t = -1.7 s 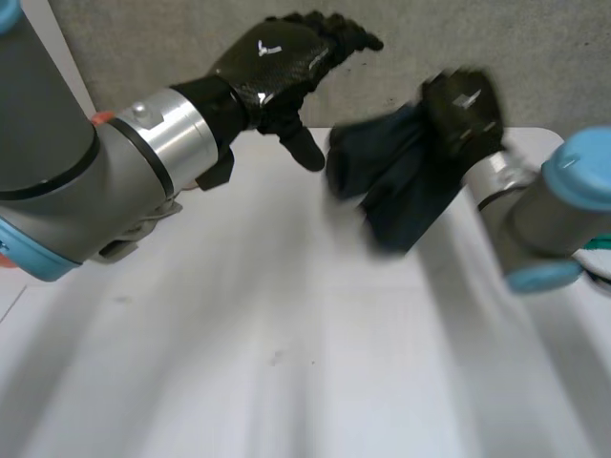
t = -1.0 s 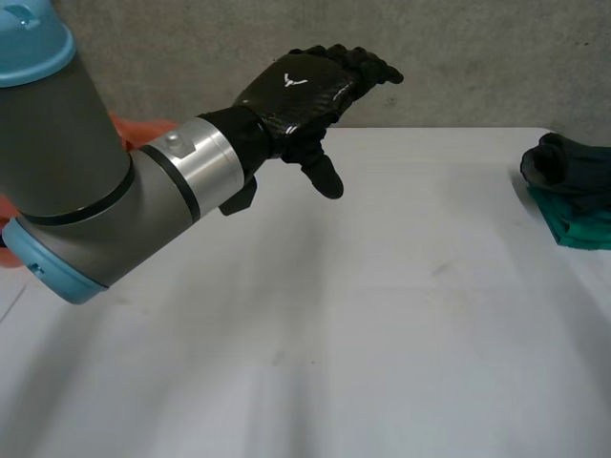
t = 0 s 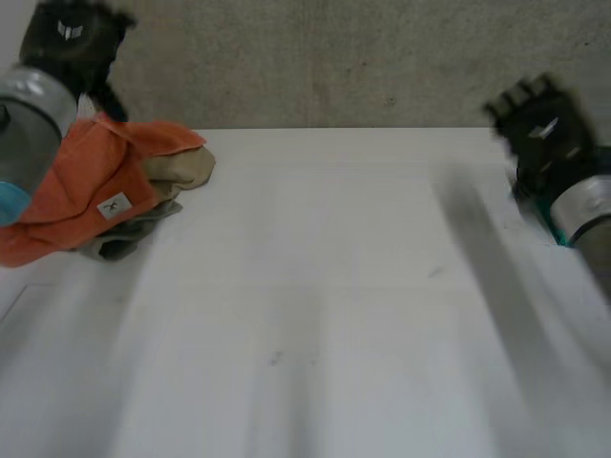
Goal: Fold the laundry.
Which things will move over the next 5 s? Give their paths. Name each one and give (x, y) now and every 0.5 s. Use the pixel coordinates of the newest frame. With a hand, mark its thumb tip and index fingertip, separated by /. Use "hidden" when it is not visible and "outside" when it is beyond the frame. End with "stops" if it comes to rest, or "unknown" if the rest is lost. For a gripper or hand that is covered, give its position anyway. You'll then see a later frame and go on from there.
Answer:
orange towel: (84, 185) (84, 185) (272, 69) (315, 281) (315, 281) (317, 281) (327, 284) (329, 284) (365, 260) (351, 246) (339, 231)
left robot hand: (123, 118)/(134, 21) (83, 170)/(94, 134) outside (255, 251)/(265, 195) (304, 314)/(331, 245) (308, 345)/(341, 292) (238, 268)/(269, 206) (324, 284)/(363, 239) (284, 213)/(313, 176) (215, 162)/(233, 126) (203, 212)/(220, 173)
right robot hand: (518, 195)/(488, 108) (490, 272)/(445, 194) (495, 269)/(451, 188) (493, 267)/(462, 182) (445, 302)/(412, 228) (433, 283)/(410, 252) (457, 265)/(434, 234) (462, 271)/(439, 242) (512, 204)/(487, 175) (516, 169)/(491, 137) (494, 215)/(469, 181)

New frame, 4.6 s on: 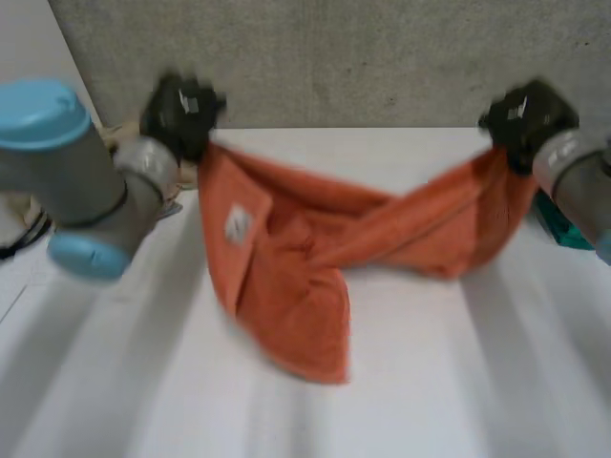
orange towel: (346, 244) (337, 228) (330, 227) (327, 231) (360, 258) (385, 270) (329, 143) (353, 132) (344, 243) (339, 234) (329, 221)
left robot hand: (202, 155)/(218, 118) (204, 227)/(221, 186) (212, 261)/(228, 203) (205, 276)/(213, 230) (195, 252)/(200, 226) (213, 180)/(223, 150) outside (196, 116)/(209, 82) (201, 260)/(221, 216) (199, 216)/(214, 177) (194, 181)/(207, 144)
right robot hand: (514, 164)/(490, 132) (489, 228)/(464, 193) (475, 274)/(448, 240) (473, 290)/(446, 258) (525, 341)/(461, 282) (476, 308)/(412, 242) outside (468, 166)/(447, 128) (485, 279)/(457, 216) (461, 303)/(437, 256) (434, 269)/(422, 248)

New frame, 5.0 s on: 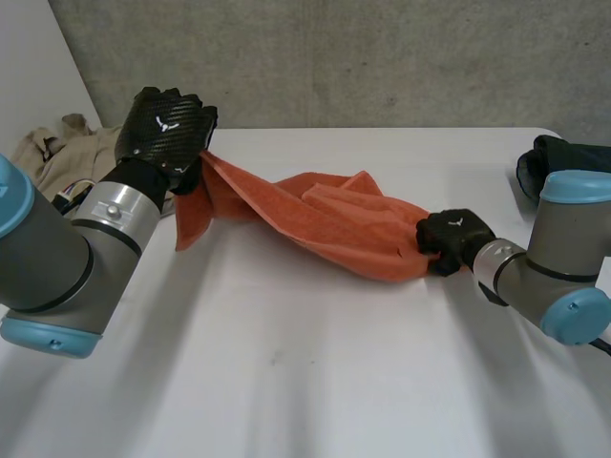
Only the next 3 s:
orange towel: (329, 221) (348, 177) (363, 167) (339, 65) (327, 154) (317, 224) (315, 219)
left robot hand: (194, 181)/(207, 144) (158, 155)/(166, 128) (178, 107)/(187, 76) (153, 99)/(163, 57) (152, 198)/(161, 162) (146, 273)/(156, 242) (127, 260)/(144, 225)
right robot hand: (434, 269)/(422, 248) (598, 111)/(575, 80) (542, 90)/(527, 55) (535, 57)/(525, 21) (503, 171)/(486, 137) (481, 264)/(458, 232) (495, 273)/(468, 242)

